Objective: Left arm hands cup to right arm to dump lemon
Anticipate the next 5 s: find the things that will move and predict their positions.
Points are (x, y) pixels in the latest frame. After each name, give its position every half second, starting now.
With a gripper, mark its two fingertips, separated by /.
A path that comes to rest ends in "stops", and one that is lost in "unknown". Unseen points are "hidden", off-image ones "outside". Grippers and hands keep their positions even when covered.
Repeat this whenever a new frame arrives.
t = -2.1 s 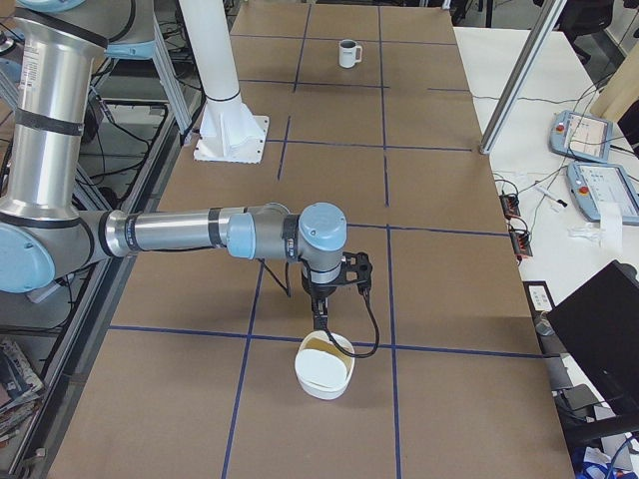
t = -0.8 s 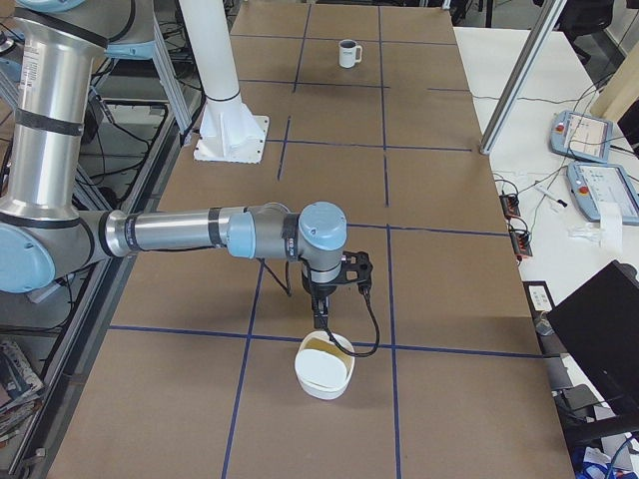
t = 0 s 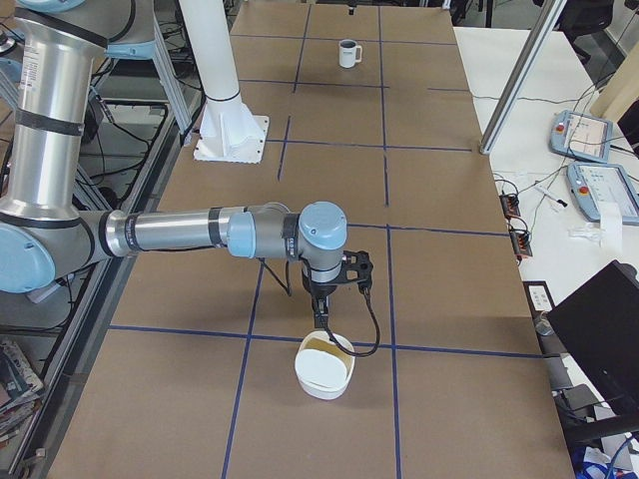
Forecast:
white mug: (349, 54) (349, 54) (349, 54) (349, 53) (349, 52) (359, 51) (368, 54) (372, 64) (370, 77) (367, 84) (363, 89)
robot's left gripper: (355, 16)/(351, 22) (352, 36)/(351, 45) (351, 44)/(350, 53) (349, 51)/(349, 54) (348, 51)/(348, 52) (355, 47)/(355, 47) (365, 50)/(365, 50) (367, 61)/(368, 61) (366, 72)/(366, 72) (362, 80)/(362, 80) (359, 82)/(359, 83)
robot's right gripper: (318, 289)/(320, 323) (319, 288)/(320, 322) (319, 288)/(321, 322) (319, 288)/(320, 322) (319, 288)/(321, 322) (330, 281)/(336, 314) (349, 254)/(367, 280) (359, 213)/(381, 233) (372, 174)/(397, 185) (365, 141)/(388, 148) (348, 111)/(367, 119)

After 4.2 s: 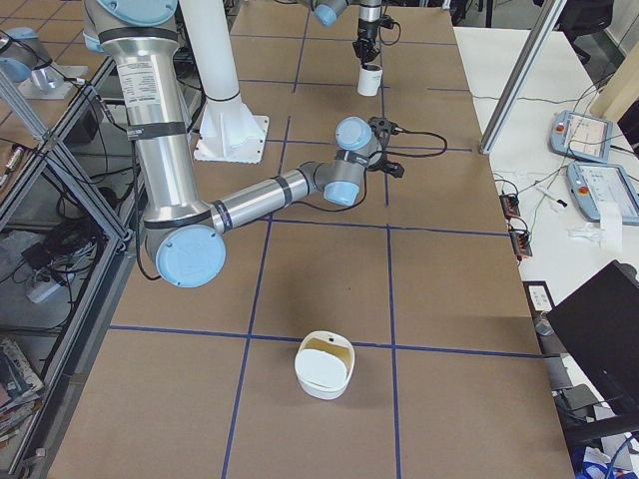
white mug: (369, 81) (365, 86) (362, 91) (358, 96) (351, 98) (348, 99) (347, 99) (347, 101) (351, 102) (357, 114) (364, 143)
robot's left gripper: (364, 76)/(364, 76) (361, 81)/(361, 81) (357, 84)/(358, 84) (352, 89)/(353, 89) (345, 92)/(346, 92) (340, 93)/(340, 93) (338, 92)/(340, 93) (335, 74)/(348, 77) (340, 69)/(351, 75) (348, 63)/(351, 71) (356, 44)/(354, 54)
robot's right gripper: (372, 166)/(396, 175) (360, 127)/(382, 134) (343, 105)/(362, 113) (336, 99)/(356, 107) (336, 98)/(356, 106) (336, 98)/(356, 106) (339, 98)/(357, 105) (340, 101)/(357, 108) (342, 102)/(358, 109) (353, 106)/(368, 117) (373, 137)/(384, 153)

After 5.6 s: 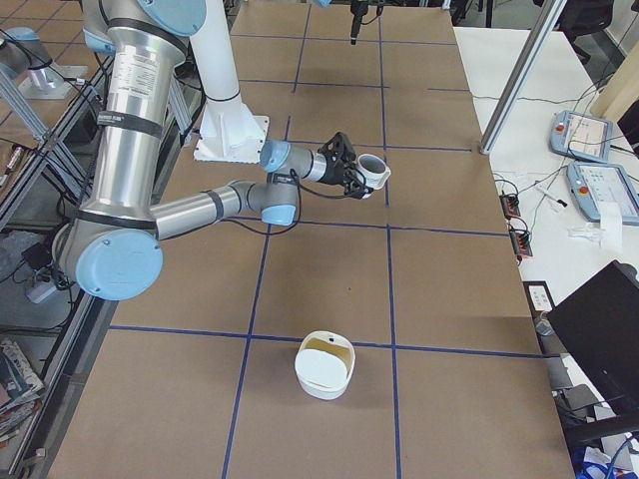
white mug: (371, 176) (345, 227) (320, 277) (321, 285) (325, 288) (333, 283) (342, 279) (340, 284) (338, 291) (337, 294) (337, 297)
robot's right gripper: (363, 172)/(372, 191) (341, 223)/(350, 247) (316, 266)/(324, 295) (313, 275)/(317, 307) (329, 268)/(328, 293) (344, 268)/(339, 284) (347, 272)/(342, 276) (346, 277)/(339, 274) (345, 288)/(337, 280) (344, 291)/(337, 282) (344, 297)/(336, 285)

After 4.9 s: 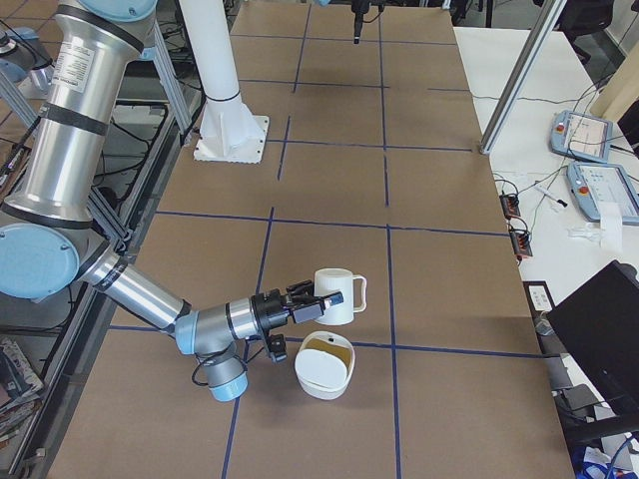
white mug: (336, 296) (338, 298) (345, 288) (355, 270) (365, 252) (378, 229) (388, 206) (389, 181) (388, 154) (379, 124) (374, 116)
robot's left gripper: (358, 40)/(356, 50) (358, 40)/(356, 50) (358, 41)/(356, 50) (358, 41)/(356, 51) (358, 41)/(356, 51) (358, 41)/(356, 51) (358, 44)/(356, 53) (358, 53)/(355, 62) (357, 55)/(358, 64) (356, 63)/(362, 71) (356, 71)/(366, 78)
robot's right gripper: (344, 296)/(336, 284) (344, 297)/(336, 286) (353, 287)/(344, 287) (358, 271)/(352, 289) (362, 245)/(359, 274) (379, 205)/(378, 239) (377, 198)/(387, 226) (378, 184)/(395, 201) (381, 148)/(396, 162) (373, 120)/(386, 132) (370, 111)/(382, 121)

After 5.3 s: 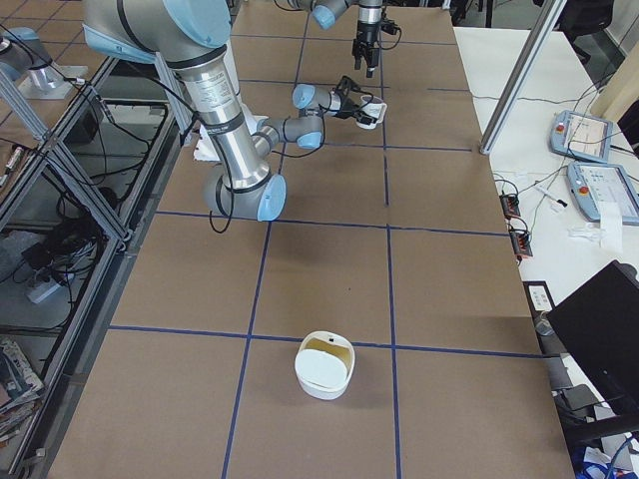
white mug: (371, 112) (366, 109) (361, 107) (358, 106) (357, 106) (357, 106) (357, 106) (358, 106) (359, 107) (380, 93) (387, 74)
robot's left gripper: (358, 75)/(369, 81) (356, 80)/(366, 87) (351, 85)/(360, 93) (351, 90)/(357, 95) (352, 95)/(355, 97) (353, 97)/(353, 97) (353, 97)/(354, 97) (354, 97)/(354, 98) (355, 98)/(355, 98) (377, 89)/(377, 89) (388, 67)/(389, 68)
robot's right gripper: (365, 111)/(376, 121) (356, 108)/(366, 117) (354, 105)/(364, 114) stops

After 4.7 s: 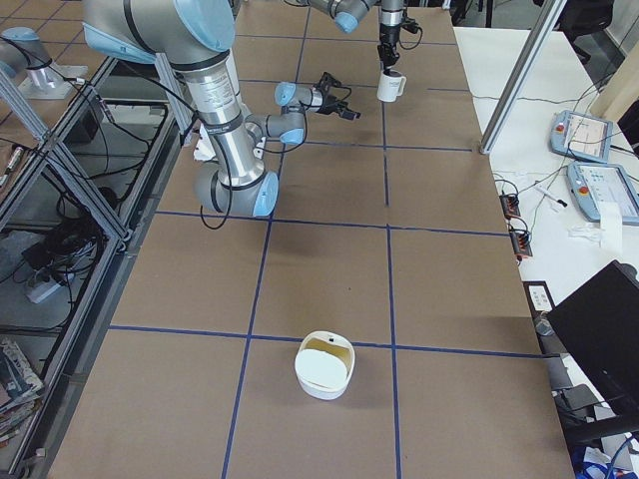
white mug: (390, 87) (385, 63) (377, 46) (364, 42) (359, 44) (357, 50) (356, 54) stops
robot's left gripper: (386, 79)/(386, 79) (388, 55)/(388, 55) (375, 40)/(375, 40) (360, 37)/(360, 37) (358, 37)/(358, 37) (359, 45)/(359, 45) (356, 50)/(356, 51) (356, 50)/(356, 52) (356, 38)/(355, 47) (355, 6)/(352, 15) outside/(347, 5)
robot's right gripper: (348, 106)/(360, 116) (357, 108)/(368, 117) (380, 119)/(391, 132) (400, 137)/(411, 153) (404, 159)/(417, 180) (397, 181)/(413, 204) (385, 201)/(400, 226) (381, 208)/(395, 234) (375, 228)/(389, 256) (359, 258)/(371, 289) (336, 280)/(343, 313)

